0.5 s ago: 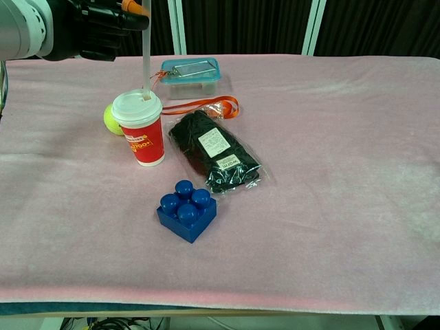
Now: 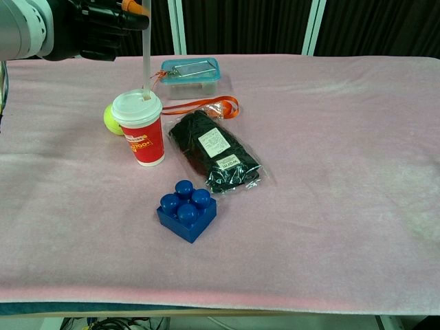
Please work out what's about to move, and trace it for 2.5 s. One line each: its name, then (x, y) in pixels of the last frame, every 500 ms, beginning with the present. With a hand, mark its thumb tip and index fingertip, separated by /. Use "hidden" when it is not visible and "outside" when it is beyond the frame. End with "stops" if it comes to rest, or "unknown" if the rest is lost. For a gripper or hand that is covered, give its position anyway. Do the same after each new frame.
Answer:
translucent plastic straw: (146, 43) (147, 44) (147, 47) (148, 95) (148, 107) (148, 107)
black robot hand: (146, 13)/(146, 23) (147, 14)/(147, 24) (147, 17)/(147, 27) (148, 25)/(153, 36) (141, 25)/(144, 36) outside

